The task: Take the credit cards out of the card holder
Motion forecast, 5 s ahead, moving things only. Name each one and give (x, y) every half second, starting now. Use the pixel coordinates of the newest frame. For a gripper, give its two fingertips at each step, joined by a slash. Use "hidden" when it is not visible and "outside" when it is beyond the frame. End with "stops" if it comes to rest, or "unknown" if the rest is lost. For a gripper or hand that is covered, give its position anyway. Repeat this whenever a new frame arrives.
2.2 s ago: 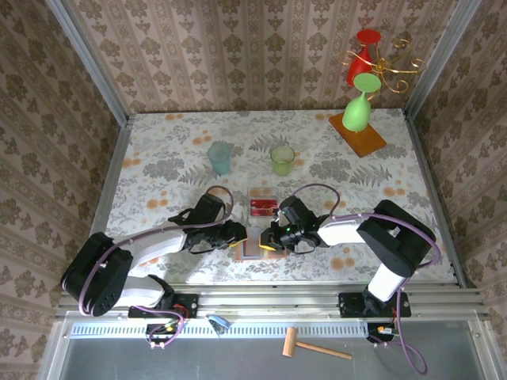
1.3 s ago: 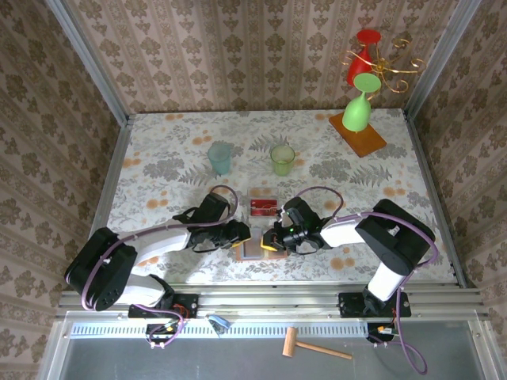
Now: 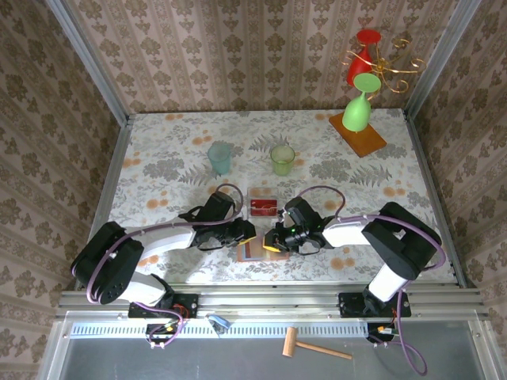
robot's left gripper: (251, 237)/(256, 235) (256, 235)/(262, 232) (268, 234)/(279, 229) (271, 234)/(282, 229) (265, 229)/(275, 223) (254, 232)/(262, 227) (249, 239)/(254, 236) (248, 242)/(252, 240) stops
robot's right gripper: (264, 244)/(266, 245) (274, 232)/(277, 233) (289, 226)/(292, 228) (291, 228)/(295, 230) (287, 231)/(291, 233) (273, 234)/(277, 235) (263, 239)/(267, 241) (260, 243)/(264, 244) (258, 243)/(261, 244) (258, 244)/(262, 245) (259, 244)/(265, 246)

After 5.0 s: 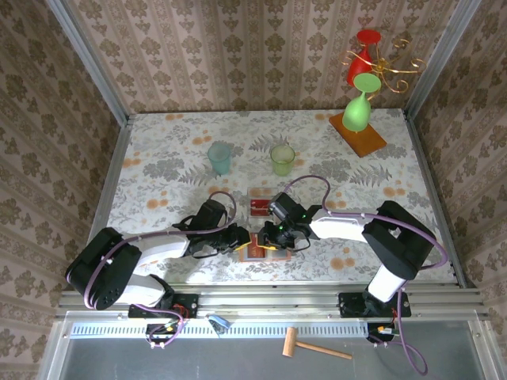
red VIP card: (256, 245) (259, 245) (260, 245) (260, 245) (260, 245) (260, 244) (259, 244) (260, 244) (266, 243) (271, 243) (273, 243)
robot's right gripper: (259, 244)/(265, 246) (262, 243)/(268, 244) (264, 238)/(269, 240) (268, 237)/(272, 239) (265, 238)/(270, 240) (265, 240)/(268, 242) (265, 241)/(267, 242) (269, 239)/(269, 239) (278, 238)/(278, 238) (278, 238)/(279, 239) (275, 241)/(277, 242)

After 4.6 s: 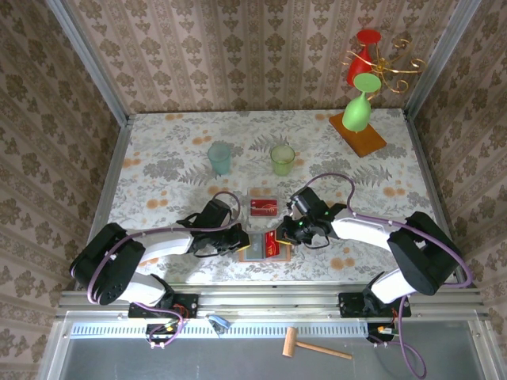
red VIP card: (273, 243) (273, 243) (273, 242) (274, 237) (274, 228) (272, 217) (269, 207) (267, 201) stops
robot's left gripper: (249, 244)/(249, 243) (249, 244)/(249, 243) (249, 244)/(249, 243) (248, 244)/(249, 243) (245, 241)/(246, 241) (236, 239)/(238, 237) (229, 237)/(232, 234) (226, 234)/(229, 232) stops
robot's right gripper: (277, 239)/(278, 239) (275, 242)/(276, 242) (276, 241)/(276, 241) (277, 237)/(277, 237) (277, 226)/(277, 226) (282, 222)/(282, 222) (272, 204)/(272, 204) (269, 195)/(269, 195) (267, 197)/(267, 197) (263, 195)/(263, 195) (266, 201)/(266, 201)

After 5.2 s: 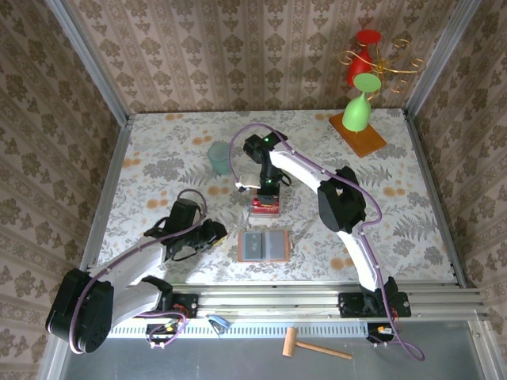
robot's left gripper: (223, 236)/(227, 233) (224, 235)/(228, 232) (231, 236)/(234, 234) (238, 239)/(242, 237) (240, 243)/(243, 241) (241, 245)/(243, 243) stops
robot's right gripper: (267, 204)/(267, 202) (268, 200)/(269, 195) (271, 205)/(274, 199) (260, 216)/(267, 213) (259, 225)/(264, 224) (259, 231)/(264, 231) (254, 236)/(259, 237) (253, 237)/(258, 239) (253, 239)/(259, 241) (252, 241)/(258, 243) (252, 244)/(258, 245)

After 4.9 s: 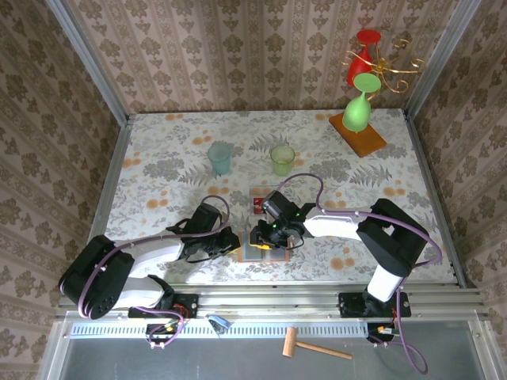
robot's left gripper: (239, 246)/(240, 245) (239, 246)/(240, 245) (239, 247)/(240, 246) (240, 246)/(241, 246) (240, 246)/(241, 245) (239, 236)/(242, 235) (245, 242)/(249, 239) (250, 240)/(253, 238) (253, 239)/(256, 237) (252, 240)/(255, 238) (255, 237)/(260, 234)
robot's right gripper: (252, 243)/(258, 245) (254, 245)/(260, 246) (255, 245)/(261, 247) (259, 246)/(265, 247) (262, 246)/(266, 247) (262, 245)/(265, 247) (262, 245)/(265, 246) (262, 244)/(265, 246) (261, 244)/(265, 245) (264, 240)/(269, 243) (271, 232)/(277, 234)

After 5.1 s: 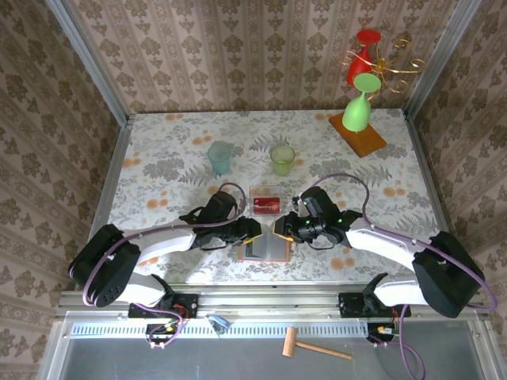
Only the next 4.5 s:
robot's left gripper: (256, 236)/(262, 233) (264, 238)/(271, 234) (272, 238)/(282, 234) (272, 237)/(282, 232) (264, 232)/(274, 226) (257, 232)/(267, 226) (250, 233)/(260, 227) (242, 239)/(251, 233) (241, 240)/(246, 237) (240, 243)/(242, 242)
robot's right gripper: (274, 230)/(280, 233) (290, 228)/(297, 231) (298, 236)/(306, 240) (294, 238)/(301, 242) (291, 240)/(296, 243) (291, 240)/(293, 241) (291, 238)/(294, 239) (286, 227)/(292, 230) (267, 234)/(272, 236) (254, 239)/(258, 240)

